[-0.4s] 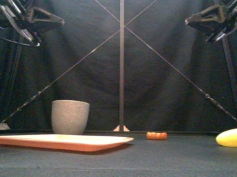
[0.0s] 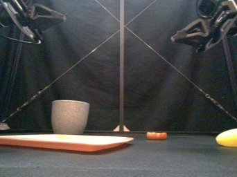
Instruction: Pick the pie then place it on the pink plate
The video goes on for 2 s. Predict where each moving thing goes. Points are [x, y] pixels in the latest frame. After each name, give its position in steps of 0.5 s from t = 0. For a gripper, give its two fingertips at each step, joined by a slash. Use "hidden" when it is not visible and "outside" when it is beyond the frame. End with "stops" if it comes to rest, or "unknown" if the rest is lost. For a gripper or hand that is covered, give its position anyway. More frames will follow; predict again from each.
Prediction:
left gripper: [65, 17]/[65, 19] [65, 19]/[65, 21] [64, 22]/[64, 24] [64, 24]/[63, 26] [63, 27]/[62, 29]
right gripper: [172, 38]/[173, 41] [155, 58]/[156, 64] [141, 76]/[150, 90] [147, 104]/[161, 116] [152, 117]/[169, 123]

